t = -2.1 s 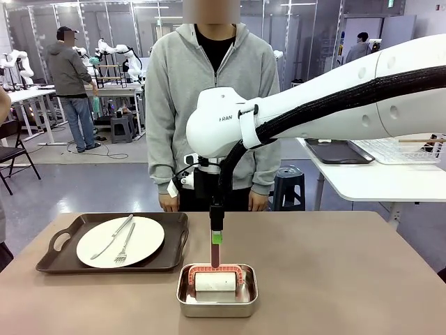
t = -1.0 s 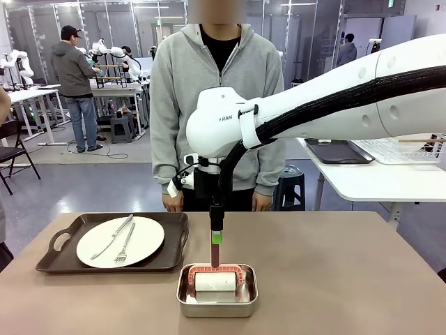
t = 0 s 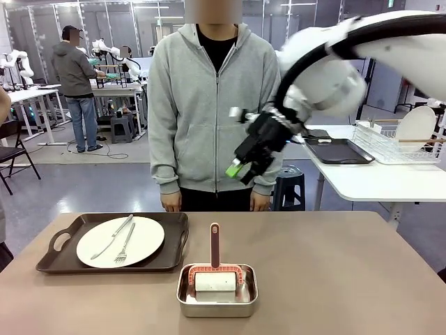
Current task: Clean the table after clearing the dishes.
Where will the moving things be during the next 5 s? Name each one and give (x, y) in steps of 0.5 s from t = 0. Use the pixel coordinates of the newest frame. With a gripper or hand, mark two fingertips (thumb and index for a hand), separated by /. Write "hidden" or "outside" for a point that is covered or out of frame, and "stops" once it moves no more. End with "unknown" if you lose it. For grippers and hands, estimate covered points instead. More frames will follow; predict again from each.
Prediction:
brown tray with handles: (116, 242) (116, 242) (116, 242) (116, 242) (116, 242) (116, 242) (116, 242) (152, 229) (243, 191) (309, 151) (331, 142)
white plate: (121, 241) (121, 241) (121, 241) (121, 241) (121, 241) (121, 241) (121, 241) (154, 227) (243, 189) (309, 150) (329, 141)
silver fork: (125, 244) (125, 244) (125, 244) (125, 244) (125, 244) (125, 244) (125, 244) (160, 229) (249, 190) (313, 150) (332, 140)
silver table knife: (113, 237) (113, 237) (113, 237) (113, 237) (113, 237) (113, 237) (113, 237) (145, 223) (235, 187) (303, 150) (326, 142)
hand on the left: (180, 207)/(177, 213) (180, 207)/(177, 213) (180, 207)/(178, 213) (182, 205)/(179, 211) (184, 204)/(182, 210) (141, 201)/(137, 208) (94, 213)/(86, 216) (104, 212)/(97, 217) (198, 190)/(192, 196) (294, 160)/(289, 166) (331, 151)/(325, 156)
hand on the right: (252, 207)/(255, 213) (252, 207)/(255, 213) (252, 207)/(256, 213) (254, 207)/(258, 213) (260, 207)/(264, 213) (231, 203)/(232, 210) (194, 211)/(198, 217) (203, 203)/(210, 208) (249, 170)/(256, 174) (283, 139)/(288, 142) outside
robot's right gripper: (243, 184)/(229, 176) (308, 191)/(303, 169) (390, 198)/(394, 172) outside outside stops

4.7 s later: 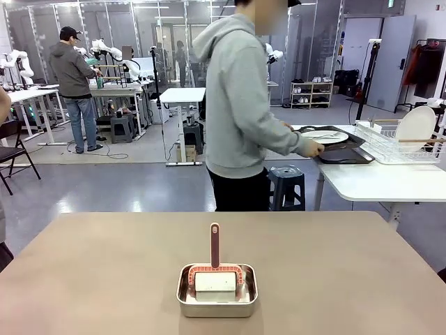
brown tray with handles: (324, 137) (335, 146) (340, 149) stops
white plate: (323, 137) (333, 144) (337, 147) stops
silver fork: (326, 136) (335, 143) (340, 146) (340, 146) (341, 146) (341, 147) (341, 147) (341, 147) (341, 147) (328, 120) (320, 114)
silver table knife: (318, 137) (331, 145) (335, 148) stops
dark grey cloth: (315, 133) (315, 133) hidden hidden (315, 133) (315, 133) hidden hidden hidden (325, 117) (321, 114)
hand on the left: (323, 148)/(318, 154) (336, 153)/(330, 158) (339, 152)/(333, 158) (337, 149)/(332, 156) (336, 146)/(331, 154) (337, 141)/(333, 147) (332, 139)/(329, 143) (341, 142)/(338, 145) (344, 144)/(339, 148) (334, 120)/(331, 125) (320, 113)/(317, 119)
hand on the right: (290, 128)/(294, 131) outside outside outside outside outside outside outside outside outside (319, 103)/(325, 110)
robot's left gripper: outside outside/(8, 192) (82, 177)/(90, 181) (121, 222)/(130, 216) (123, 231)/(133, 223) (125, 233)/(135, 224) (154, 240)/(166, 229) (171, 242)/(183, 230) (184, 240)/(191, 228) (200, 240)/(205, 229) (212, 245)/(216, 234)

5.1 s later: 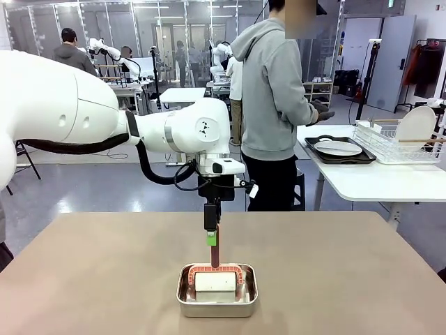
pink lint roller: (215, 267) (215, 267) (215, 267) (217, 260) (220, 250) (216, 235) (189, 207) (170, 218) (171, 214) (163, 208) (155, 211)
silver fork: (319, 114) (319, 112) (319, 111) (333, 115) (351, 120) (365, 125) (367, 130) stops
silver table knife: (336, 149) (336, 149) (336, 149) (336, 149) (336, 149) (336, 149) (336, 149) (336, 149) (336, 147) (335, 132) (332, 115)
dark grey cloth: (320, 114) (319, 113) (318, 113) (314, 114) (309, 116) (305, 117) hidden (324, 122) (328, 123) (329, 120) (332, 116)
hand on the left: (316, 113)/(314, 119) (316, 112)/(314, 118) (316, 111)/(314, 117) (332, 113)/(329, 119) (351, 115)/(348, 121) (359, 123)/(357, 129) (334, 146)/(328, 149) (334, 147)/(328, 150) (336, 144)/(329, 148) (339, 128)/(335, 135) (334, 111)/(331, 117)
hand on the right: (319, 103)/(325, 110) (320, 103)/(326, 110) (320, 104)/(327, 110) outside outside outside outside outside outside outside (339, 107)/(337, 114)
robot's left gripper: (213, 245)/(217, 235) (213, 247)/(218, 238) (215, 250)/(217, 245) (216, 248)/(216, 248) (216, 249)/(216, 248) (219, 214)/(218, 212) (181, 183)/(177, 184) (164, 199)/(158, 199) (165, 195)/(160, 196) (153, 188)/(148, 190) (145, 197)/(140, 201)

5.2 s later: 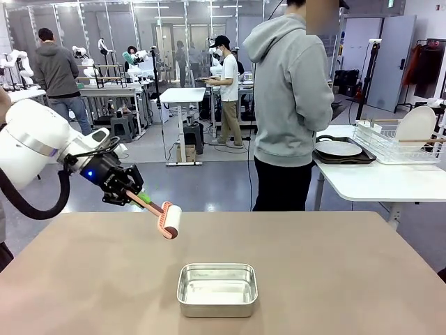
pink lint roller: (160, 216) (161, 226) (162, 237) (161, 246) (153, 248) (139, 248) (115, 248) (97, 252) (80, 254) (63, 254) (47, 254)
white plate: (338, 148) (338, 148) (338, 148) (338, 148) (338, 148) (338, 148) (338, 148) (338, 148) (336, 139) (338, 132) (345, 129)
silver table knife: hidden hidden hidden hidden (364, 99) (371, 119) (372, 127) stops
dark grey cloth: (331, 114) (330, 112) (329, 107) (324, 103) (318, 108) (315, 110) hidden hidden hidden hidden hidden
hand on the left: (330, 109)/(328, 115) (330, 109)/(327, 115) (330, 104)/(328, 110) (344, 93)/(344, 99) (366, 97)/(368, 102) (374, 109)/(373, 114) (369, 124)/(366, 131) (347, 147)/(340, 152) (344, 146)/(338, 152) (351, 139)/(345, 145) (360, 131)/(356, 137)
robot's left gripper: (149, 202)/(145, 206) (150, 215)/(146, 220) (151, 224)/(147, 228) (152, 235)/(148, 239) (143, 237)/(139, 241) (127, 236)/(123, 240) (104, 236)/(100, 240) (84, 240)/(80, 244) (65, 242)/(61, 245) (50, 242)/(45, 245) (34, 240)/(28, 243)

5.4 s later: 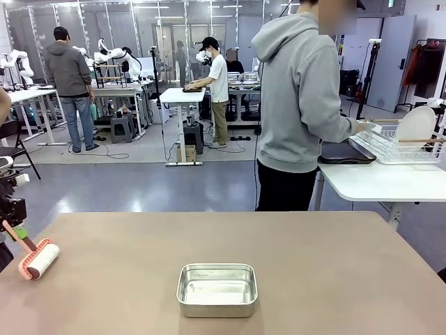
pink lint roller: (34, 253) (31, 246) (30, 239) (30, 239) (30, 239) (30, 239) (35, 233) (55, 218) (87, 211) (121, 211) (124, 211)
white plate: (350, 126) (343, 128) (338, 129) (359, 128) (381, 127) (402, 126) (406, 129) stops
dark grey cloth: (343, 119) (351, 121) (341, 115) hidden hidden hidden hidden (316, 134) stops
hand on the left: (367, 124)/(364, 130) (346, 125)/(343, 132) (342, 126)/(339, 134) (365, 123)/(363, 131) (388, 119)/(386, 127) (411, 115)/(409, 124) (390, 137)/(389, 143) (341, 162)/(332, 168) (314, 172)/(304, 176) (304, 172)/(293, 175) (291, 169)/(282, 172)
hand on the right: outside (340, 114)/(347, 117) (329, 107)/(334, 112) outside outside outside outside outside outside outside outside
robot's left gripper: (23, 238)/(17, 241) (20, 228)/(14, 230) (20, 222)/(14, 224) (20, 223)/(14, 225) (20, 223)/(14, 225) (20, 223)/(14, 225) (21, 222)/(15, 224) (48, 200)/(44, 199) (81, 192)/(81, 189) (118, 194)/(121, 190) (117, 195)/(120, 191)

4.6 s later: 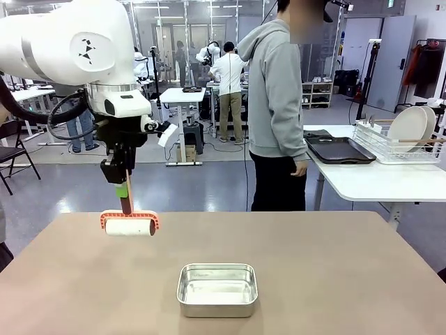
pink lint roller: (128, 211) (123, 211) (153, 224) (179, 238) (204, 251) (214, 260) (214, 265) stops
hand on the left: (302, 172)/(291, 175) (288, 168)/(280, 172) (261, 174)/(254, 179) (236, 182)/(230, 187) (210, 191)/(207, 196) (203, 200)/(200, 205) (185, 204)/(183, 210) (161, 206)/(158, 212) (171, 206)/(168, 212) (178, 206)/(175, 212) (178, 206)/(175, 212)
hand on the right: outside outside (280, 161)/(282, 165) (273, 177)/(275, 182) (267, 193)/(269, 198) (276, 207)/(280, 212) (260, 207)/(263, 211) (239, 208)/(242, 212) (244, 208)/(247, 212) (248, 207)/(252, 212) (252, 207)/(255, 213)
robot's left gripper: (122, 195)/(125, 191) (117, 195)/(120, 191) (149, 208)/(152, 204) (188, 229)/(190, 225) (210, 237)/(212, 233) (212, 244)/(214, 240) (214, 248)/(215, 245) (215, 252)/(215, 248) (215, 251)/(215, 248) (212, 254)/(213, 246) (214, 251)/(215, 238)

